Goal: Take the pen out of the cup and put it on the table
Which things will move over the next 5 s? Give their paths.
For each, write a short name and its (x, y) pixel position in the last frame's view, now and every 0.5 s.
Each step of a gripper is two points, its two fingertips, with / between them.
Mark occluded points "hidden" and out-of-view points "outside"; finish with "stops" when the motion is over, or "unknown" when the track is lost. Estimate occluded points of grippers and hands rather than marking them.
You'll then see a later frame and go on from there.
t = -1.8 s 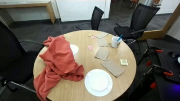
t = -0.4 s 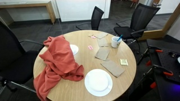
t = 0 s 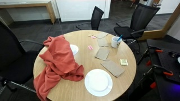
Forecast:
gripper: (144, 1)/(136, 4) (132, 13)/(121, 14) (131, 18)/(120, 19) (132, 21)/(121, 21) (132, 22)/(121, 21) (131, 27)/(122, 23) (131, 32)/(123, 28) (128, 33)/(120, 29) (125, 35)/(118, 31) (124, 37)/(118, 33) (123, 38)/(117, 34)

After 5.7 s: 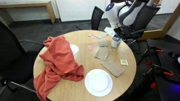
blue pen: (118, 40) (118, 38) (119, 35) (120, 32) (115, 33) (109, 34) (104, 38) (100, 44) (98, 47) (95, 49) (90, 51)
gripper: (123, 38)/(119, 35) (121, 37)/(120, 37) (121, 36)/(120, 35) (125, 28)/(124, 27) (124, 21)/(122, 21) (115, 27)/(113, 26) (107, 35)/(105, 34) (100, 40)/(98, 40) (98, 41)/(96, 41) (95, 42)/(93, 42) (90, 46)/(88, 46)

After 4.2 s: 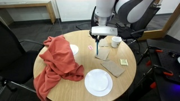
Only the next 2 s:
blue pen: (97, 47) (93, 50) (89, 53) (85, 56) (81, 59)
gripper: (98, 41)/(96, 41) (93, 44)/(91, 44) (88, 47)/(86, 48) (88, 49)/(84, 50) (90, 48)/(81, 49)

